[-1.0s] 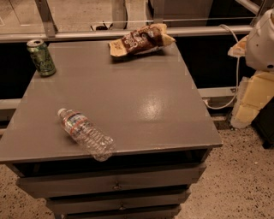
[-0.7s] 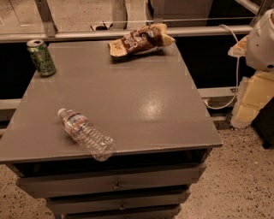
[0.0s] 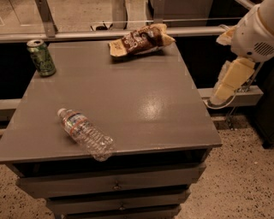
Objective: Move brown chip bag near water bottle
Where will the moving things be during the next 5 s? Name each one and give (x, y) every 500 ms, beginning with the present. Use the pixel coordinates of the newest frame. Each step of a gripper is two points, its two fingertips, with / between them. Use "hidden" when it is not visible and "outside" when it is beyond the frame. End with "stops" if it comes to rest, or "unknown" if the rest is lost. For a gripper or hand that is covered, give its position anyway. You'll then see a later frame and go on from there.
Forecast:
brown chip bag: (141, 41) (141, 41) (141, 41) (141, 41) (141, 41) (141, 41) (141, 41) (141, 40) (138, 41) (134, 40) (131, 40)
robot gripper: (214, 102)/(218, 41) (203, 93)/(210, 37) (191, 83)/(202, 33) (178, 76)/(194, 31) (162, 65)/(184, 26) (150, 56)/(174, 23) (141, 53)/(165, 23) (136, 52)/(159, 24) (133, 51)/(156, 24) (137, 46)/(151, 28) (142, 41)/(146, 32)

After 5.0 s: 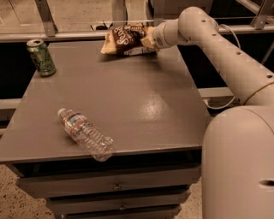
brown chip bag: (131, 40) (133, 43) (135, 47) (138, 51) (140, 56) (141, 64) (136, 72) (129, 80) (122, 85) (116, 89) (115, 92)
robot gripper: (142, 41)/(146, 32) (145, 42)/(149, 34) (149, 43)/(152, 36) (153, 46)/(156, 39) (159, 51)/(161, 44) (163, 57)/(165, 49) (160, 63)/(162, 55) (154, 68)/(155, 61) (147, 72)/(149, 64) (141, 76)/(143, 67) (139, 84)/(144, 63)

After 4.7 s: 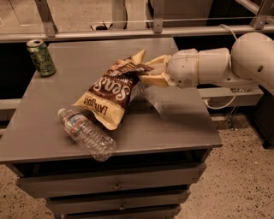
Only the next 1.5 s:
brown chip bag: (114, 90) (116, 93) (119, 95) (120, 97)
robot gripper: (139, 77)/(141, 68) (140, 87)/(145, 61) (140, 97)/(150, 54) (141, 103)/(152, 49)

